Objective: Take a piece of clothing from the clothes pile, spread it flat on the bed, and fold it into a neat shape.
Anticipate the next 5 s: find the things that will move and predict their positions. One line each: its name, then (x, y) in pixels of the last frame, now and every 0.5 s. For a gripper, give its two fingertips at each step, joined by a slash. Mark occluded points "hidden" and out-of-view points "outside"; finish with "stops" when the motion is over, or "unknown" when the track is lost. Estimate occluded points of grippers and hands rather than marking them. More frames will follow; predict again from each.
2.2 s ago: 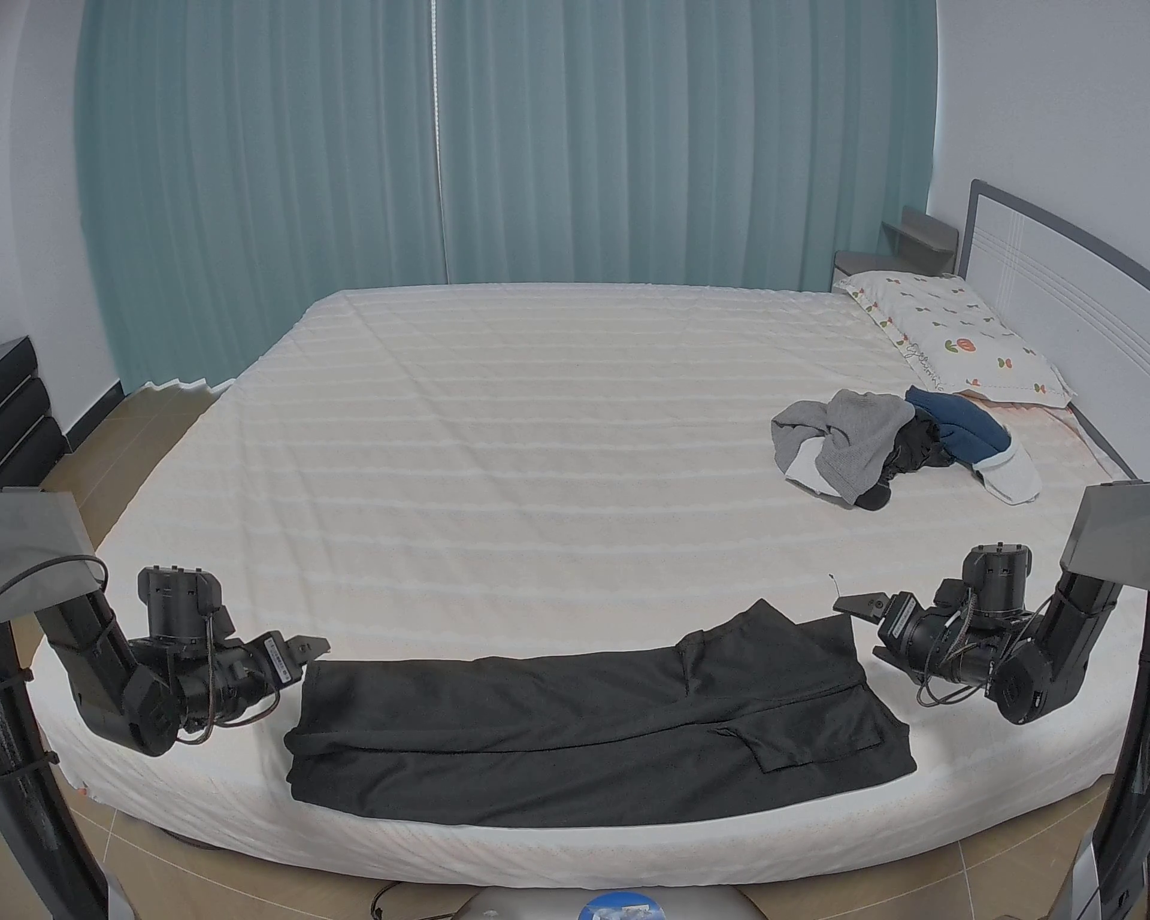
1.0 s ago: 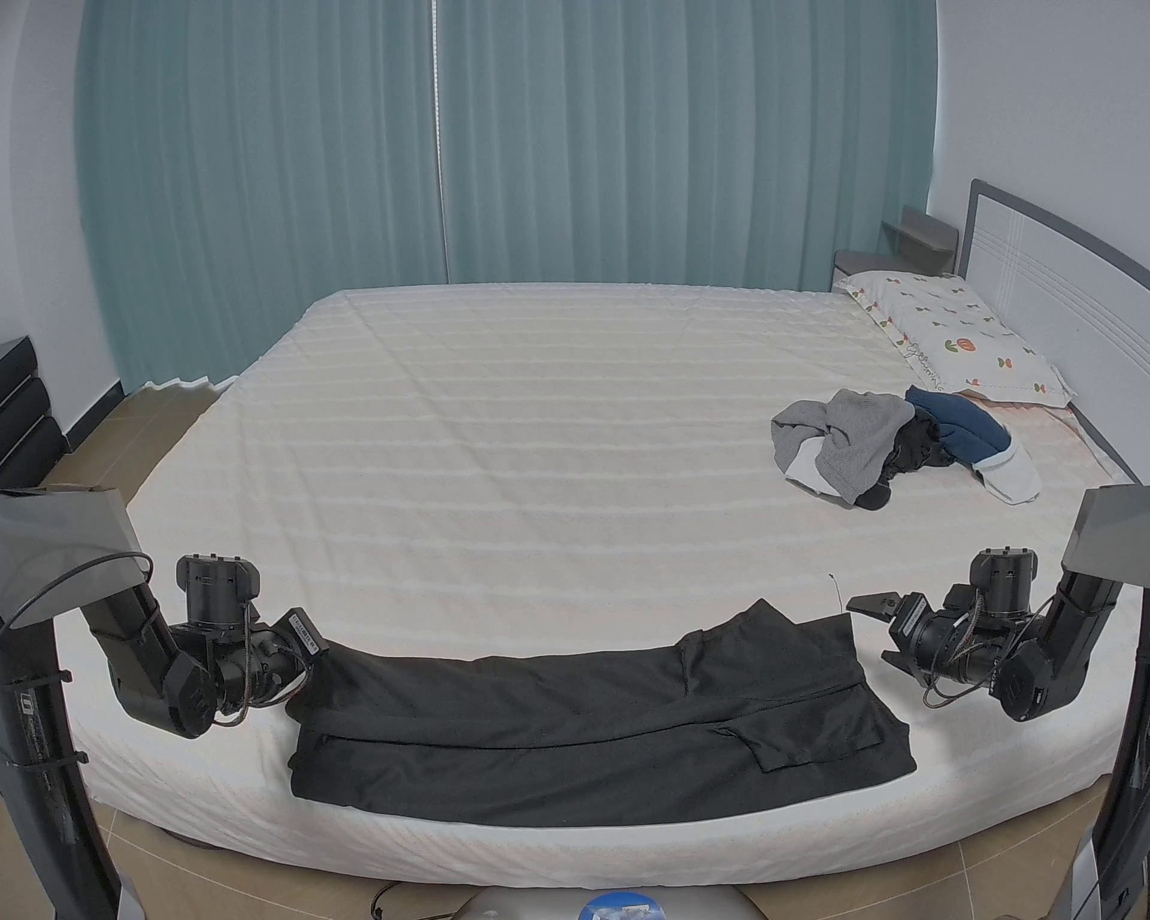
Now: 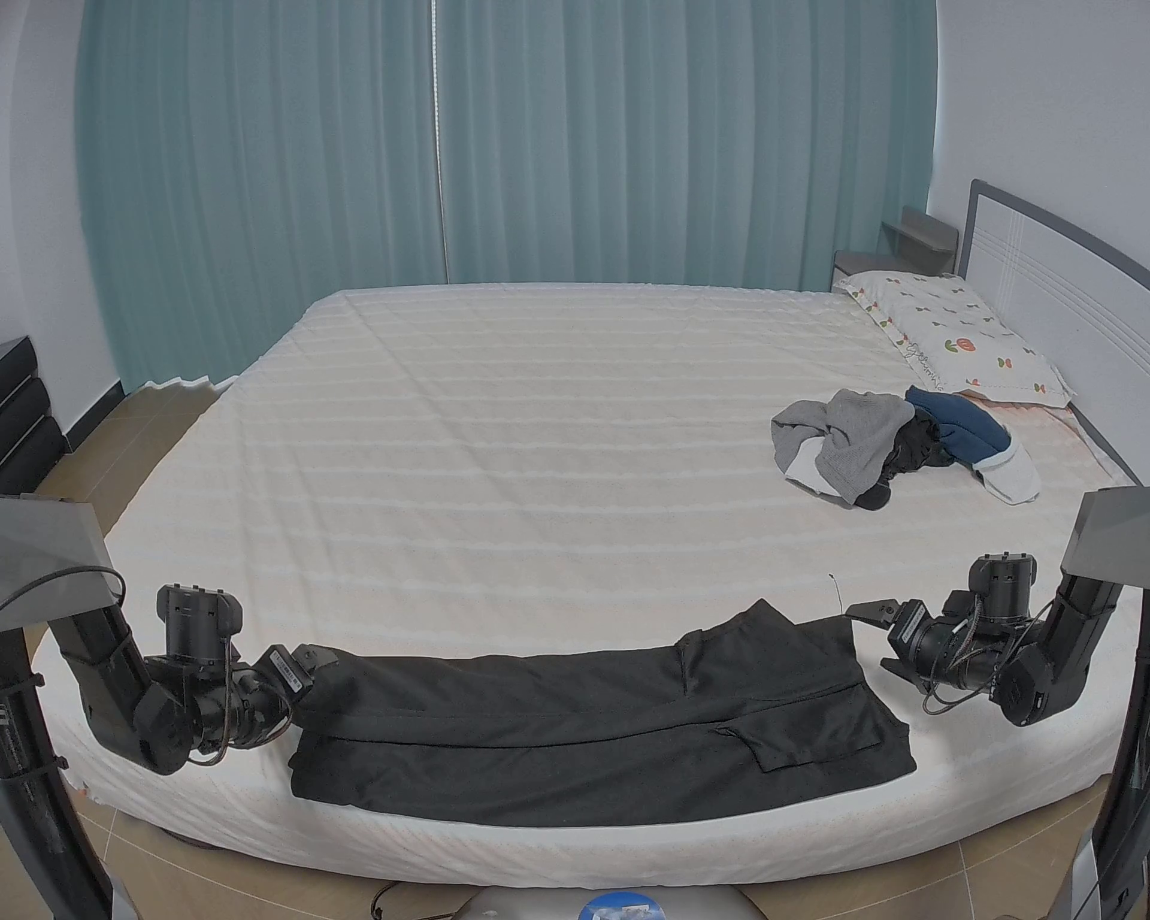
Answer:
black short-sleeved shirt: (615, 726) (615, 726) (614, 725) (612, 724) (611, 724) (611, 724) (611, 724) (609, 721) (599, 707) (589, 684) (593, 689)
robot's left gripper: (281, 718)/(332, 665) (297, 725)/(338, 686) (306, 690)/(309, 687) (301, 648)/(303, 645) (301, 638)/(303, 635) (301, 638)/(303, 634) (300, 638)/(303, 634) (300, 635)/(303, 631) (293, 571)/(295, 568) (286, 557)/(288, 554) (284, 575)/(287, 572)
robot's right gripper: (852, 605)/(886, 654) (856, 601)/(890, 650) (832, 617)/(873, 668) (796, 614)/(839, 671) (792, 635)/(836, 689) (788, 638)/(832, 691) (815, 654)/(824, 665) (828, 652)/(830, 655) (829, 581)/(831, 585) (823, 522)/(825, 525) (822, 550)/(825, 553)

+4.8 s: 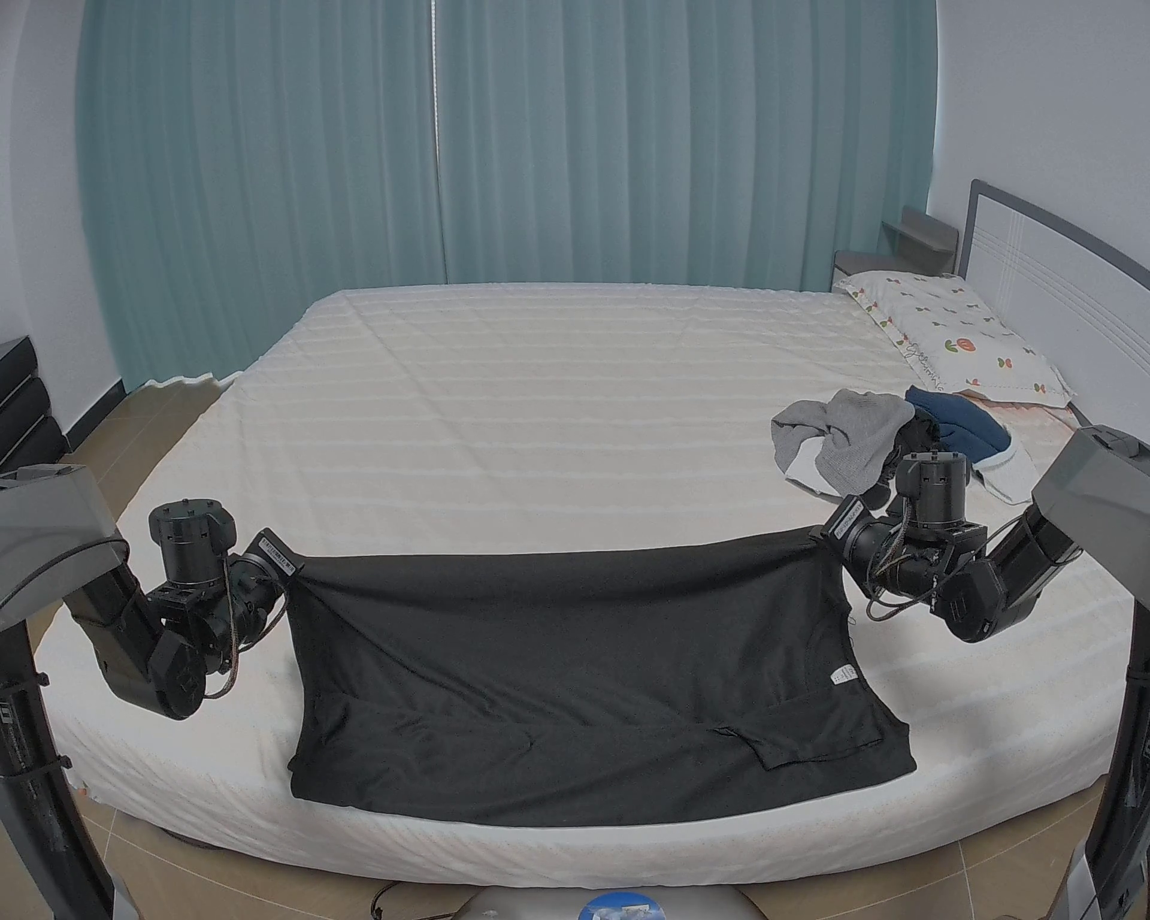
black short-sleeved shirt: (589, 681) (601, 704) (609, 721) (610, 723) (613, 724) (613, 724) (612, 724) (611, 723) (611, 717) (611, 707) (611, 696)
robot's left gripper: (284, 560)/(286, 557) (286, 632)/(289, 630) (296, 690)/(300, 688) (296, 711)/(300, 709) (276, 736)/(339, 705) (274, 685)/(328, 639) (298, 670)/(332, 639) (306, 656)/(308, 653) (301, 665)/(317, 648) (283, 681)/(329, 630) (276, 685)/(321, 634)
robot's right gripper: (819, 529)/(822, 532) (829, 617)/(832, 620) (826, 658)/(829, 660) (830, 669)/(833, 672) (813, 645)/(859, 681) (844, 607)/(889, 653) (851, 599)/(893, 647) (843, 592)/(883, 640) (846, 616)/(852, 623) (849, 607)/(857, 617) (858, 573)/(890, 628)

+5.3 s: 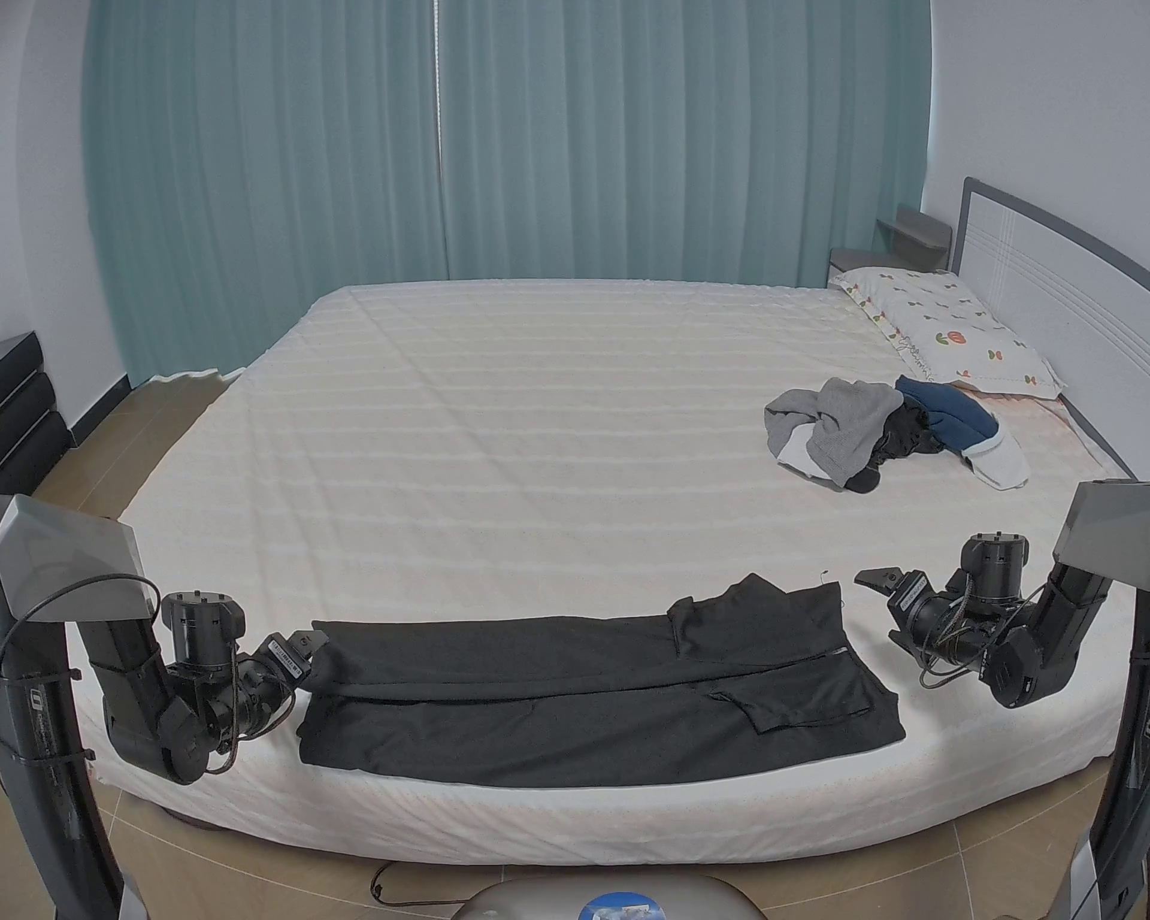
black short-sleeved shirt: (611, 690) (610, 685) (609, 683) (609, 683) (609, 683) (610, 682) (611, 681) (597, 673) (584, 666) (565, 660) (526, 663)
robot's left gripper: (276, 690)/(322, 639) (277, 676)/(324, 625) (291, 678)/(348, 642) (308, 676)/(366, 648) (324, 683)/(385, 659) (350, 680)/(356, 678) (348, 669)/(353, 666) (354, 644)/(358, 641) (366, 625)/(371, 622) (399, 617)/(405, 614) (447, 609)/(454, 606)

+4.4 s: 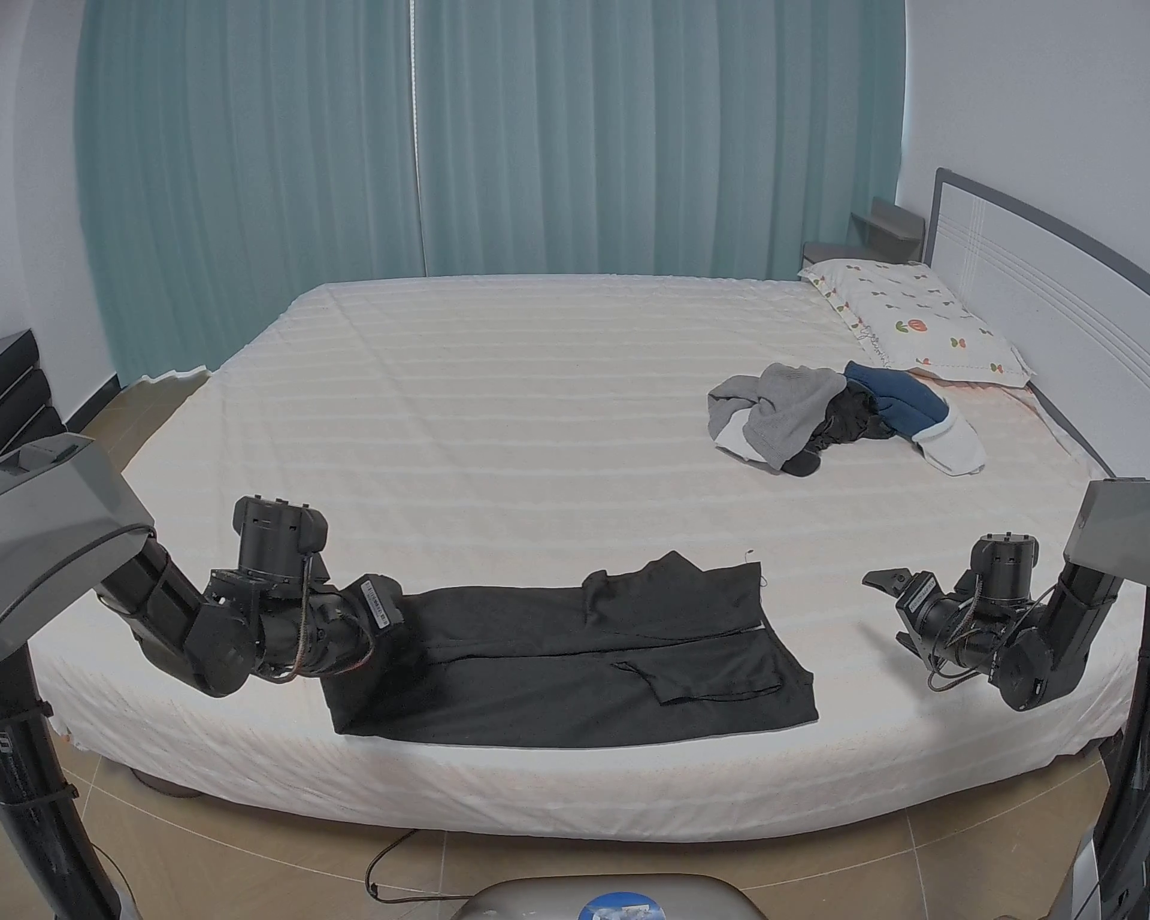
black short-sleeved shirt: (573, 659) (534, 662) (495, 665) (456, 668) (465, 668) (508, 668) (550, 668) (595, 670) (652, 678) (663, 679) (663, 679)
robot's left gripper: (392, 621)/(398, 617) (438, 613)/(445, 609) (500, 596)/(508, 593) (519, 615)/(574, 592) (475, 629)/(558, 585) (415, 638)/(474, 574) (361, 662)/(400, 594) (361, 672)/(400, 605) stops
robot's right gripper: (872, 572)/(902, 627) (867, 577)/(898, 632) (866, 578)/(898, 634) (864, 580)/(896, 635) (860, 585)/(893, 639) (846, 589)/(881, 643) (796, 610)/(848, 650) (751, 643)/(818, 669) (733, 657)/(812, 670) (778, 678)/(855, 680) (824, 693)/(893, 683)

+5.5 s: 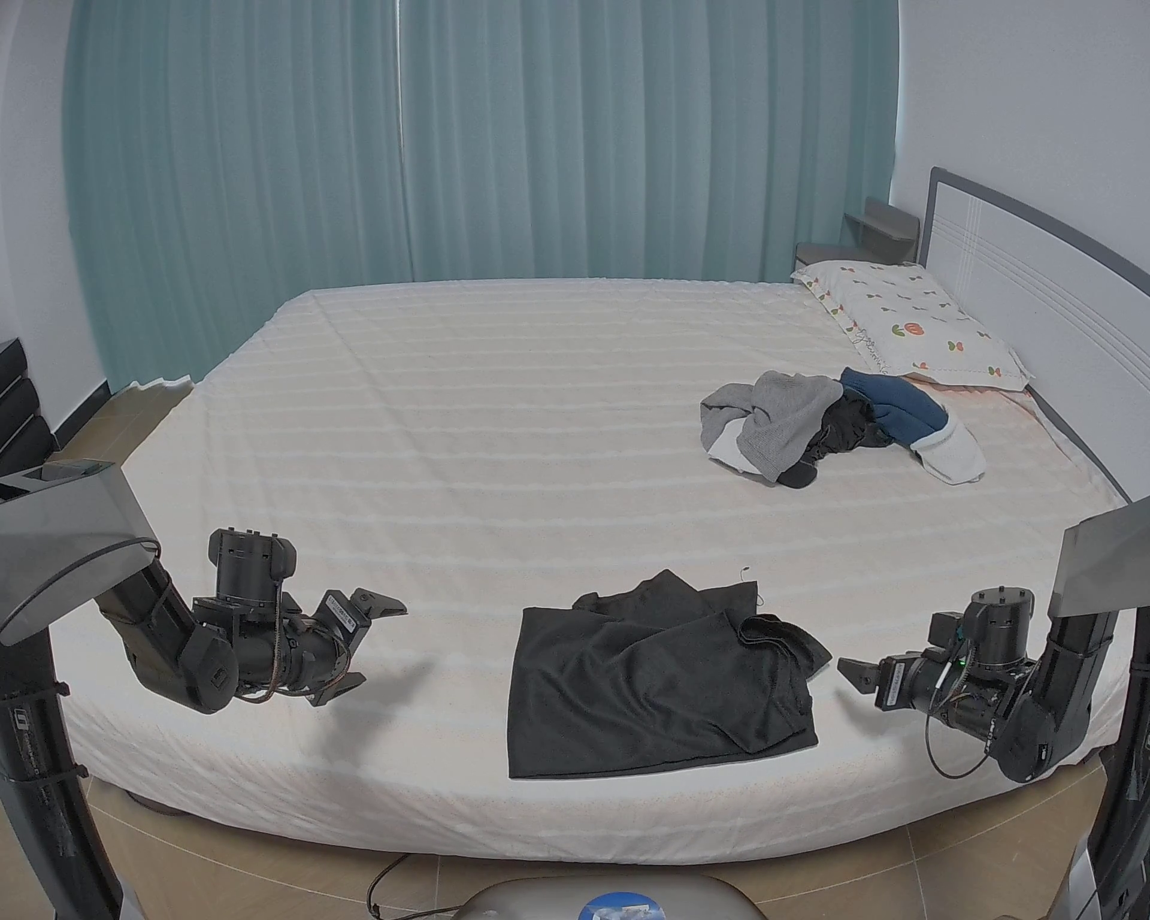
robot's left gripper: (363, 676)/(403, 611) (397, 667)/(440, 601) (428, 685)/(478, 622) (429, 688)/(480, 627) (430, 687)/(480, 625) (430, 688)/(481, 626) (430, 666)/(480, 604) (468, 647)/(530, 600) (506, 633)/(569, 589) (530, 606)/(534, 604) (508, 607)/(511, 605)
robot's right gripper: (840, 650)/(906, 647) (751, 583)/(813, 609) (729, 580)/(791, 608) (718, 596)/(782, 625) (706, 587)/(770, 616) (717, 592)/(777, 618) (784, 584)/(787, 586) (792, 573)/(794, 575) (789, 577)/(792, 579) (791, 577)/(793, 580) (789, 564)/(792, 566)

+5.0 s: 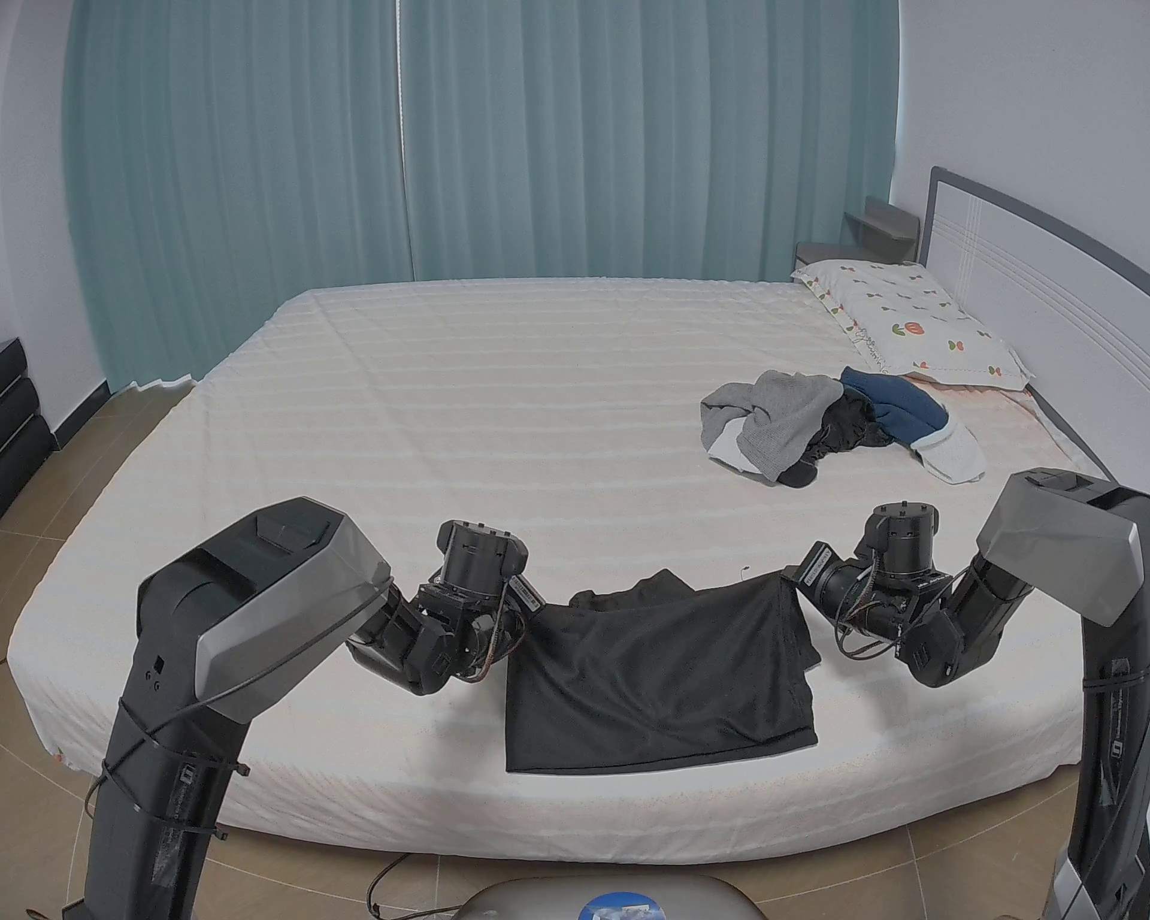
robot's left gripper: (508, 607)/(511, 605) (488, 599)/(491, 596) (474, 619)/(515, 580) (465, 643)/(518, 589) (452, 644)/(504, 587) stops
robot's right gripper: (789, 564)/(792, 566) (787, 560)/(789, 563) (763, 545)/(794, 579) (763, 602)/(810, 639) (751, 655)/(806, 673) (781, 681)/(785, 682) (796, 686)/(800, 686) (768, 666)/(828, 668) (757, 572)/(802, 610) (756, 569)/(784, 601) (782, 578)/(784, 580)

